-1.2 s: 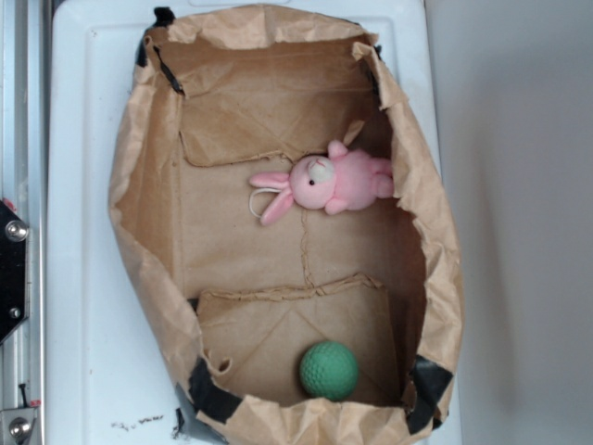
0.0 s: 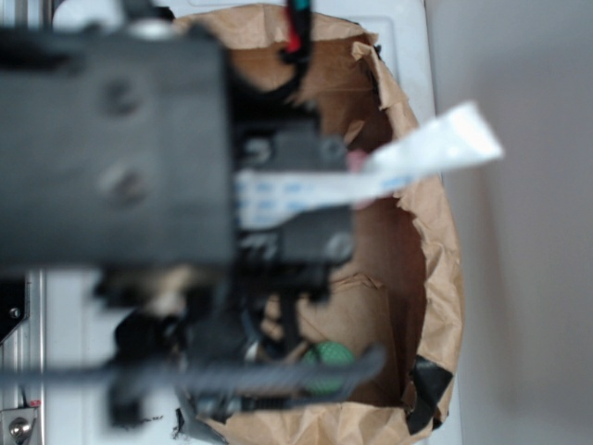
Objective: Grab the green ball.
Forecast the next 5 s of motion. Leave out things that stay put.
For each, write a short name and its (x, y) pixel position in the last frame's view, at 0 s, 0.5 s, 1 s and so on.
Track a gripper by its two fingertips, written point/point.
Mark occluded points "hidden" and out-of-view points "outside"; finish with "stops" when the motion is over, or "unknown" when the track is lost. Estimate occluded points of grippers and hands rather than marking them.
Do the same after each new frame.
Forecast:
robot's right gripper: (240, 182)/(254, 312) (296, 168)/(245, 265) (313, 247)/(241, 319) (345, 252)/(271, 328) (425, 172)/(354, 251) (429, 168)/(356, 244) (374, 205)/(287, 265) (355, 224)/(253, 273) (373, 216)/(283, 258) (353, 284)/(261, 304) (354, 337)/(265, 349)

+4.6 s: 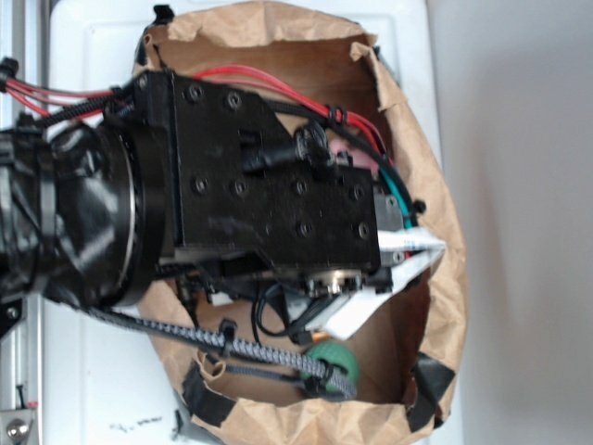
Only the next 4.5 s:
green dimpled ball: (328, 370) hidden hidden hidden hidden hidden hidden (350, 255) hidden hidden
robot's right gripper: (355, 299)/(263, 315) (357, 347)/(268, 358) (379, 377)/(290, 390) (379, 396)/(293, 414) (366, 415)/(284, 438) (349, 433)/outside (348, 397)/(297, 423) (372, 227)/(330, 270) (370, 175)/(346, 240) (343, 185)/(326, 258)

